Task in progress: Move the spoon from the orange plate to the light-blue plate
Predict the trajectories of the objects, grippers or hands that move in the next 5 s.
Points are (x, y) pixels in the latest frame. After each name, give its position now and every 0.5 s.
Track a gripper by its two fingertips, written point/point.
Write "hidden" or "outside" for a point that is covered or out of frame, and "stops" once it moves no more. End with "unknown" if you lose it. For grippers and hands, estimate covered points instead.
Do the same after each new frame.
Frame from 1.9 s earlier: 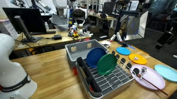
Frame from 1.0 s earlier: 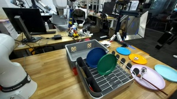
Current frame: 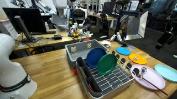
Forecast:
black robot gripper: (156, 48)/(159, 49) (155, 45)/(157, 46) (153, 47)/(155, 49) (152, 47)/(154, 49) (150, 46)/(152, 48) (144, 49)/(154, 52) (140, 51)/(154, 54) (137, 50)/(150, 55) (134, 53)/(144, 59) (131, 56)/(139, 62) (130, 57)/(137, 63)

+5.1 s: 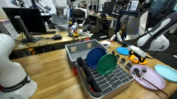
silver spoon: (133, 60) (133, 60) (133, 60) (133, 60) (134, 59) (135, 58) (140, 56) (149, 53) (149, 53) (152, 56) (158, 63)
black robot gripper: (129, 57)/(137, 64) (129, 58)/(136, 64) (128, 59)/(136, 64) (129, 60)/(134, 64) (130, 59)/(134, 62) (131, 58)/(134, 60) (136, 56)/(137, 58) (143, 52)/(144, 54) (144, 53)/(145, 54) (145, 55)/(146, 57) (152, 60)/(153, 62)

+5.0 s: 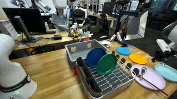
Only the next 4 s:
silver spoon: (158, 63) (162, 66) (165, 67) (166, 68) (166, 70) (167, 72) stops
black robot gripper: (152, 60)/(153, 62) (155, 62)/(156, 63) (158, 63)/(159, 64) (158, 64)/(160, 66) (158, 67)/(159, 68) (157, 69)/(160, 70) (155, 66)/(162, 69) (155, 65)/(161, 68) (155, 64)/(160, 67)

